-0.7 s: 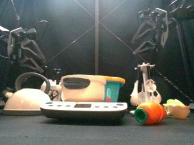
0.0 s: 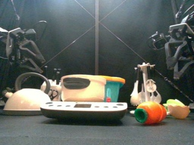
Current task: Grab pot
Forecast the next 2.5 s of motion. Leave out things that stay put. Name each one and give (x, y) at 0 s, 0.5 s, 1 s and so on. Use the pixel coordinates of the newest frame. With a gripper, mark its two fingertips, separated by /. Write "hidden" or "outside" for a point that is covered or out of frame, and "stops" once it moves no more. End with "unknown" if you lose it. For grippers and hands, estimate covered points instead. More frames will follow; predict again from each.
cream pot with gray handles: (83, 88) (83, 88) (83, 88) (83, 88) (86, 89) (90, 89)
left gripper: (44, 62)/(42, 72) (44, 59)/(43, 71) (42, 58)/(42, 70) (40, 51)/(43, 64) (38, 48)/(44, 59) (38, 46)/(44, 58)
right gripper: (169, 68)/(176, 79) (133, 58)/(141, 71) (110, 69)/(121, 81) (98, 76)/(112, 88) (98, 78)/(109, 88) (102, 81)/(109, 87)

